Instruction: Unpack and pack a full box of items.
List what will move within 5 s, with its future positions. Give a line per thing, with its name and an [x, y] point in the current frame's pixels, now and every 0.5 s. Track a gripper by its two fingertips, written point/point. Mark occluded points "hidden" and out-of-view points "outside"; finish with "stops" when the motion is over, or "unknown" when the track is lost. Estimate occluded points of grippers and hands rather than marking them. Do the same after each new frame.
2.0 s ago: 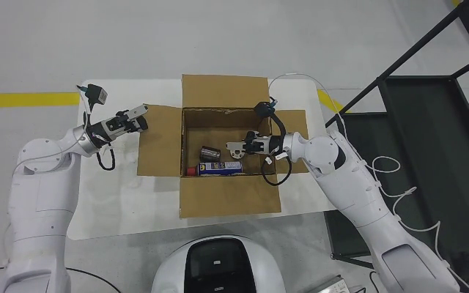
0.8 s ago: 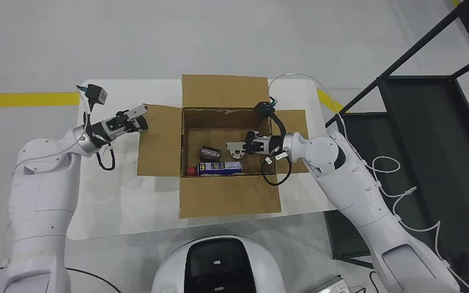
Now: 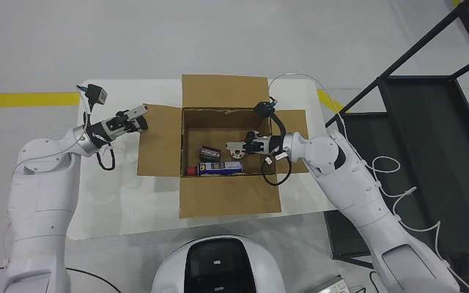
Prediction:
robot's left gripper: [149, 118]/[145, 108] [149, 118]/[145, 108] [149, 118]/[145, 108] [149, 118]/[145, 108] [149, 118]/[145, 108] [149, 118]/[145, 108] [149, 118]/[145, 108] [145, 115]/[141, 105] [89, 104]/[84, 90] [81, 102]/[75, 88] [81, 102]/[75, 88]
robot's right gripper: [227, 146]/[246, 139] [227, 146]/[246, 139] [227, 146]/[246, 139] [218, 150]/[238, 139] [197, 160]/[219, 136] [198, 161]/[220, 136] [196, 169]/[213, 137] [197, 166]/[212, 133] [197, 166]/[212, 133] [200, 167]/[214, 134] [201, 167]/[211, 142]

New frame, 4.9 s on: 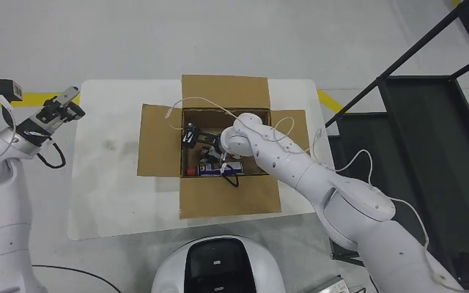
dark metal cylinder: [210, 155] [210, 155] [210, 155] [210, 155] [210, 155] [210, 156] [210, 156] [211, 151] [214, 137] [216, 144] [218, 151]
robot's left gripper: [81, 102]/[75, 88] [81, 102]/[75, 88] [73, 102]/[68, 87] [34, 104]/[24, 87] stops
robot's right gripper: [201, 167]/[211, 141] [198, 163]/[210, 133] [204, 161]/[215, 127] [203, 169]/[212, 135] [201, 168]/[213, 135] [202, 159]/[210, 138] [204, 167]/[214, 141] [206, 157]/[210, 148] [208, 143]/[213, 134] [215, 157]/[219, 148] [213, 165]/[218, 153]

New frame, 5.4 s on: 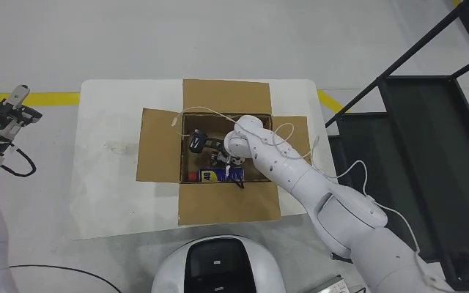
dark metal cylinder: [220, 156] [218, 152] [220, 147] [225, 142] [235, 140] [237, 140] [237, 138] [279, 132] [310, 130] [321, 140] [332, 153]
robot's right gripper: [213, 169]/[220, 150] [215, 168]/[220, 155] [209, 153]/[215, 143] [217, 153]/[221, 142] [231, 151]/[234, 139] [231, 151]/[234, 139] [231, 151]/[234, 139] [270, 131]/[275, 119] [297, 135]/[303, 124] [321, 143]/[329, 136] [320, 154]/[330, 147]

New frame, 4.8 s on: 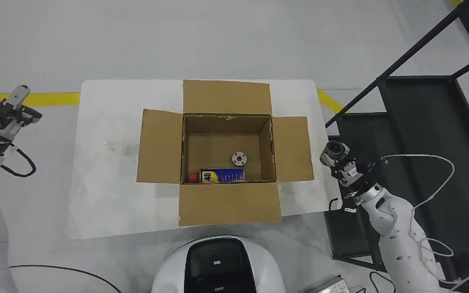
dark metal cylinder: [333, 153] [331, 154] [318, 155] [316, 157] [317, 164] [317, 164] hidden hidden hidden hidden hidden
robot's right gripper: [320, 154]/[329, 147] [319, 154]/[329, 148] [306, 154]/[315, 151] [302, 155]/[311, 152] [299, 163]/[324, 154] [320, 144]/[348, 132] [281, 167]/[297, 129] [270, 169]/[284, 130] [270, 169]/[284, 130] [270, 169]/[284, 130] [257, 167]/[272, 128]

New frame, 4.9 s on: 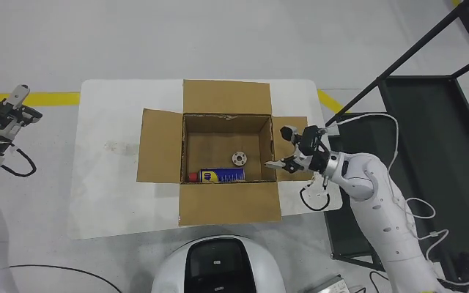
robot's right gripper: [265, 168]/[280, 129] [229, 175]/[243, 141] [230, 170]/[246, 136] [221, 169]/[240, 137] [229, 169]/[249, 142] [229, 165]/[246, 141] [231, 168]/[244, 149] [230, 171]/[245, 150] [230, 169]/[246, 148] [233, 171]/[245, 154] [232, 157]/[239, 148]

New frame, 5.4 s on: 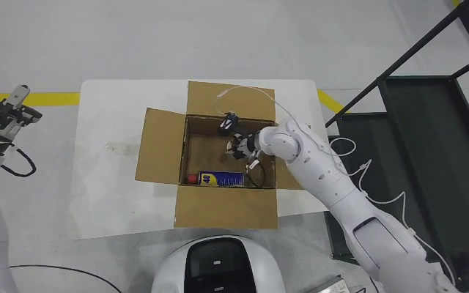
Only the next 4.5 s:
round silver flange: [233, 147] [232, 152] [232, 152] [232, 152] [232, 152] [258, 136] [284, 140] [287, 139] [322, 155] [328, 179]
robot's right gripper: [226, 155]/[232, 145] [224, 159]/[231, 150] [224, 159]/[231, 150] [224, 159]/[231, 150] [224, 159]/[231, 150] [249, 144]/[256, 134] [275, 147]/[283, 137] [278, 147]/[286, 137] [315, 161]/[325, 153] [318, 189]/[326, 181]

